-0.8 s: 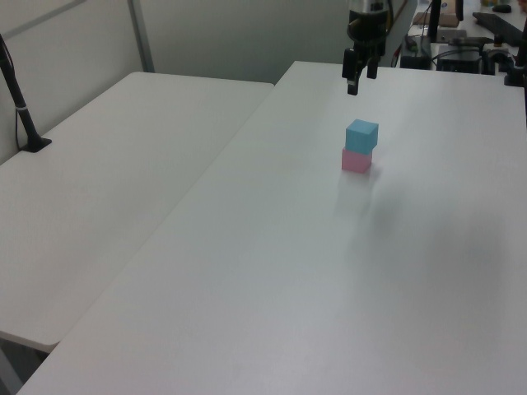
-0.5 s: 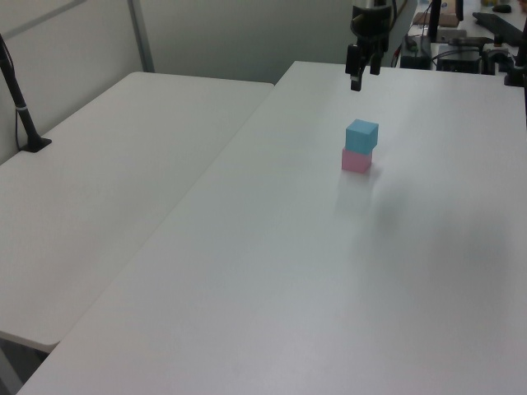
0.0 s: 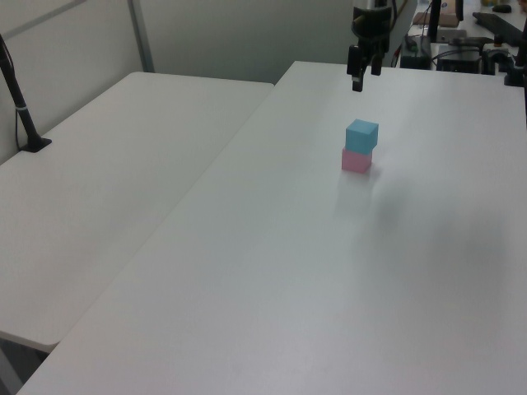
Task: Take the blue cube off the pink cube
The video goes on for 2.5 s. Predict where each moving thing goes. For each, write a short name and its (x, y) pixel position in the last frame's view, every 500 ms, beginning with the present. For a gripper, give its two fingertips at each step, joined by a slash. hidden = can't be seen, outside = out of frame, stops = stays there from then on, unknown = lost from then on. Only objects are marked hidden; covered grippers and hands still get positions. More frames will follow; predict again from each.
blue cube: (361, 137) (361, 137) (361, 137) (360, 138) (349, 151) (333, 189)
gripper: (375, 76)/(357, 91) (373, 104)/(358, 120) (372, 118)/(358, 136) (370, 129)/(360, 142) (353, 143)/(346, 155) (339, 182)/(330, 197)

